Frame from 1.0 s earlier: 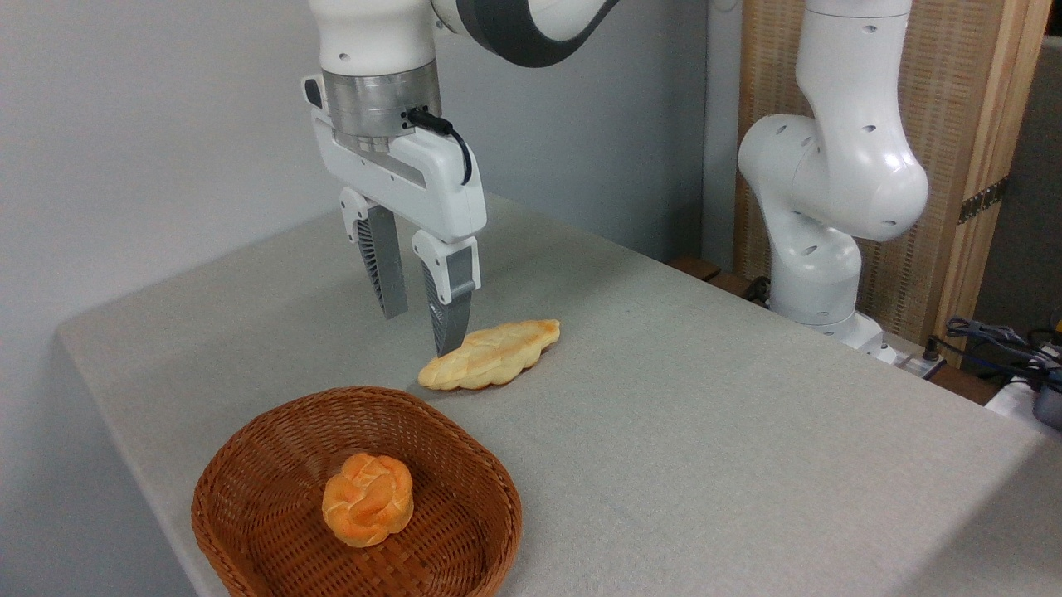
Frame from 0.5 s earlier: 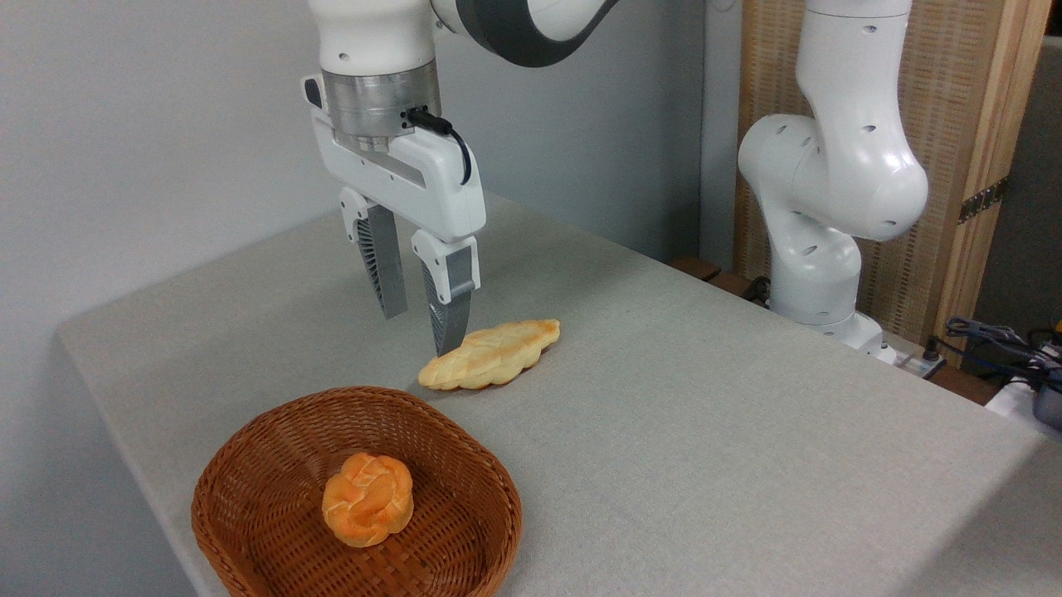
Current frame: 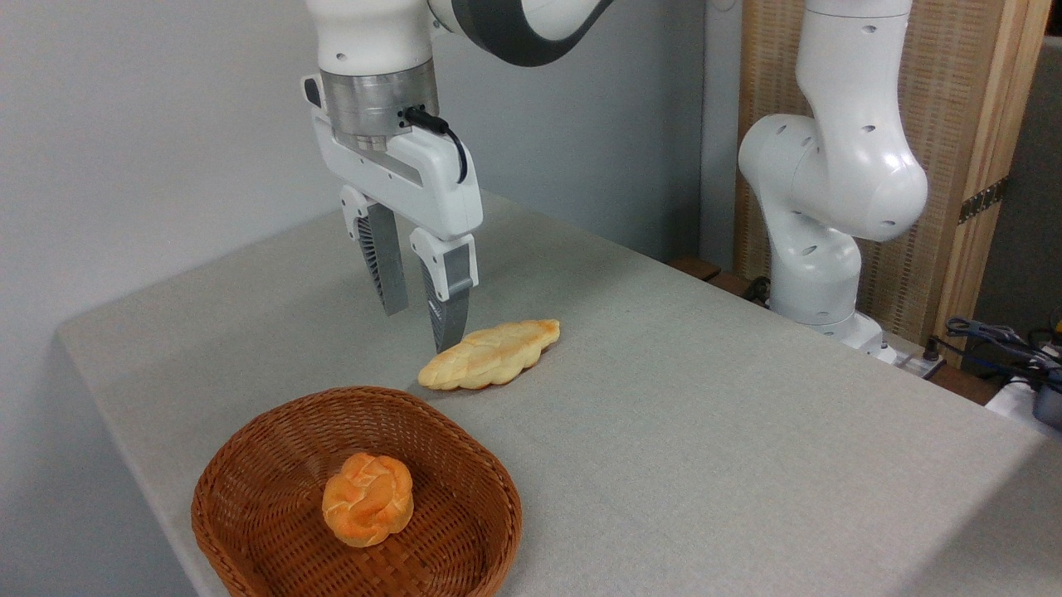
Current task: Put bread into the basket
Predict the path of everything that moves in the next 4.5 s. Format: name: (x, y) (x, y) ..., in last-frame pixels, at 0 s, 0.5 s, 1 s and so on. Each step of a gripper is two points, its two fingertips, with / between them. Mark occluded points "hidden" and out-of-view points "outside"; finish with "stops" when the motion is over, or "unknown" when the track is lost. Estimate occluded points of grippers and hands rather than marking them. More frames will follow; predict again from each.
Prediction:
long braided bread: (489, 355) (489, 355) (489, 355) (489, 355) (444, 353) (399, 352) (353, 350) (304, 418) (296, 472) (297, 476)
robot gripper: (395, 312)/(446, 350) (445, 322)/(484, 357) (457, 334)/(491, 366) (470, 347)/(498, 375) (427, 341)/(454, 369) (384, 334)/(409, 363) (342, 328)/(365, 357) (292, 366)/(326, 407) (279, 375)/(325, 425) (280, 368)/(327, 418)

